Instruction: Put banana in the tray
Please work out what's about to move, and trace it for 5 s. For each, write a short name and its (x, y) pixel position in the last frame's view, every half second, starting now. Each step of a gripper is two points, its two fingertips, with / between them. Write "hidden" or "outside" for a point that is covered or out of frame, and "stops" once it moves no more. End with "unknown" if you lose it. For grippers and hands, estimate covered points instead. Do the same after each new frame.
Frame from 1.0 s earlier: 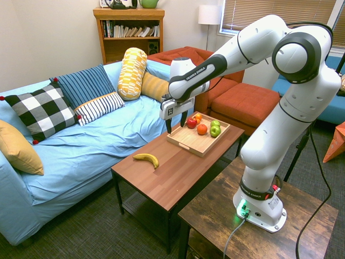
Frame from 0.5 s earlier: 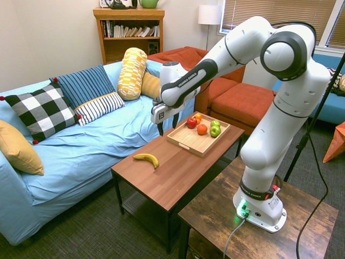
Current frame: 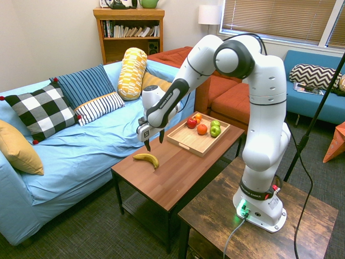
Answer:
yellow banana: (148, 158) (148, 158) (148, 158) (148, 158) (148, 158) (148, 159) (146, 151) (160, 130) (176, 126) (190, 132) (194, 134)
gripper: (223, 165)/(206, 176) (217, 175)/(201, 185) (215, 178)/(199, 187) (214, 179)/(198, 188) (213, 179)/(198, 187) (210, 181)/(201, 186) (206, 178)/(201, 180) (228, 144)/(223, 146) (269, 136)/(264, 138) (281, 152)/(276, 153) (275, 158)/(271, 159)

